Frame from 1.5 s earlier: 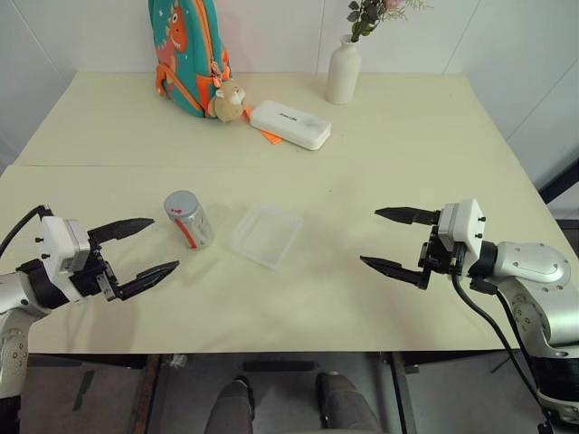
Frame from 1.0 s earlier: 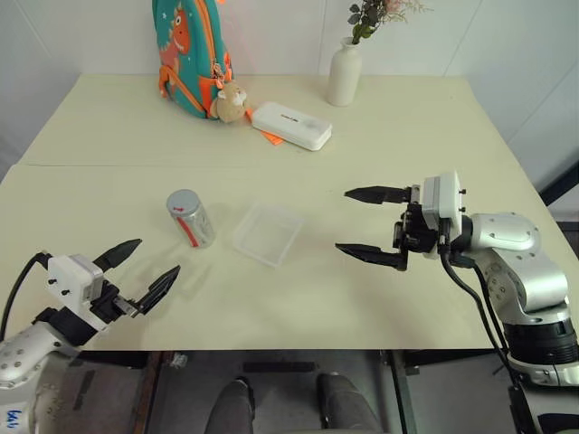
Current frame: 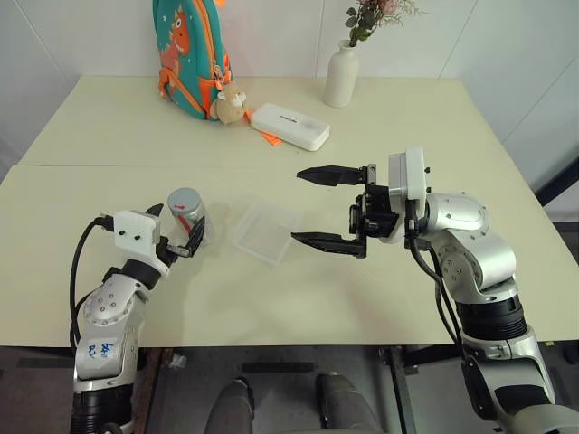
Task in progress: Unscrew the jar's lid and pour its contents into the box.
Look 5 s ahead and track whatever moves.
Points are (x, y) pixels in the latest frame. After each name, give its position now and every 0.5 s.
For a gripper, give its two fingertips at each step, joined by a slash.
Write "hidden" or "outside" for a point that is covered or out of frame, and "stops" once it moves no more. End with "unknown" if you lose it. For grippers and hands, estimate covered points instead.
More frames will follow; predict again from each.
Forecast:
silver jar with red stripe: (192, 220) (192, 220) (192, 220) (219, 209) (235, 205) (242, 212) (246, 221) (246, 229) (244, 224) (246, 214) (245, 205)
grey lid with red mark: (184, 202) (184, 202) (184, 202) (212, 185) (229, 180) (236, 186) (241, 195) (243, 204) (241, 197) (242, 185) (240, 175)
left gripper: (164, 203)/(204, 216) (169, 202)/(206, 212) (175, 200)/(207, 207) (211, 188)/(233, 209) (231, 184)/(249, 212) (241, 190)/(257, 218) (254, 198)/(267, 226) (258, 206)/(267, 239) (256, 200)/(267, 231) (255, 189)/(269, 218) (252, 181)/(267, 209)
right gripper: (296, 175)/(290, 234) (297, 174)/(290, 232) (299, 173)/(289, 231) (250, 153)/(233, 205) (231, 150)/(208, 196) (229, 158)/(211, 200) (225, 175)/(221, 213) (222, 186)/(229, 225) (225, 148)/(226, 201) (217, 142)/(209, 198) (214, 139)/(211, 194)

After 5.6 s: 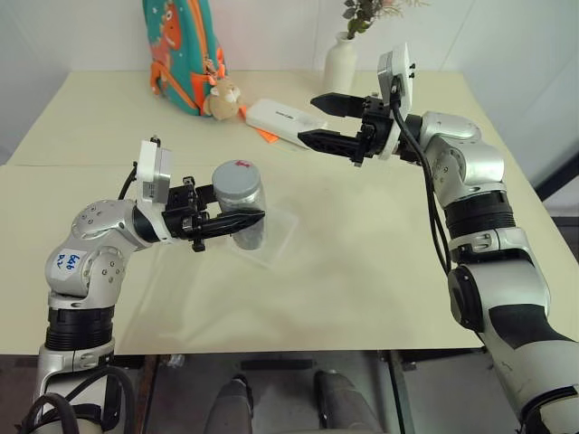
silver jar with red stripe: (242, 208) (245, 210) (247, 212) (246, 210) (244, 209) (242, 211) (242, 214) (242, 214) (242, 214) (241, 214) (229, 211)
grey lid with red mark: (236, 178) (240, 182) (243, 184) (241, 182) (240, 181) (238, 184) (237, 186) (237, 187) (238, 187) (235, 174) (293, 171)
left gripper: (252, 185)/(265, 213) (255, 187)/(268, 216) (256, 189)/(270, 217) (254, 187)/(268, 215) (253, 186)/(266, 214) (251, 188)/(265, 216) (251, 191)/(264, 219) (251, 192)/(263, 220) (251, 192)/(263, 220) (250, 191)/(263, 219) (237, 188)/(251, 215)
right gripper: (309, 101)/(298, 136) (265, 120)/(255, 160) (211, 140)/(201, 189) (218, 150)/(212, 199) (235, 145)/(230, 191) (249, 141)/(245, 184) (256, 137)/(252, 175) (249, 142)/(245, 178) (233, 156)/(229, 190) (221, 153)/(217, 182) (287, 154)/(276, 173)

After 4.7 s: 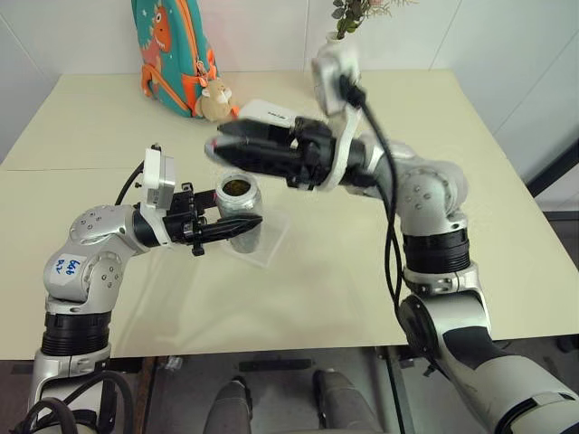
silver jar with red stripe: (241, 212) (221, 210) (211, 189) (210, 178) (215, 175) (210, 164) (225, 160) (240, 155) (196, 159) (149, 175) (111, 189)
grey lid with red mark: (230, 148) (335, 186) (349, 208) (360, 222) stops
left gripper: (250, 190)/(262, 218) (228, 187)/(243, 213) (217, 168)/(233, 190) (213, 158)/(231, 179) (220, 156)/(236, 180) (227, 147)/(231, 171) (240, 152)/(248, 164) (253, 157)/(264, 158) (200, 155)/(215, 153) (140, 164)/(165, 164) (89, 175)/(126, 177)
right gripper: (217, 128)/(213, 149) (333, 171)/(318, 189) (352, 175)/(333, 199) (355, 185)/(338, 220) (340, 198)/(328, 243) (335, 199)/(321, 242) (333, 197)/(318, 238) stops

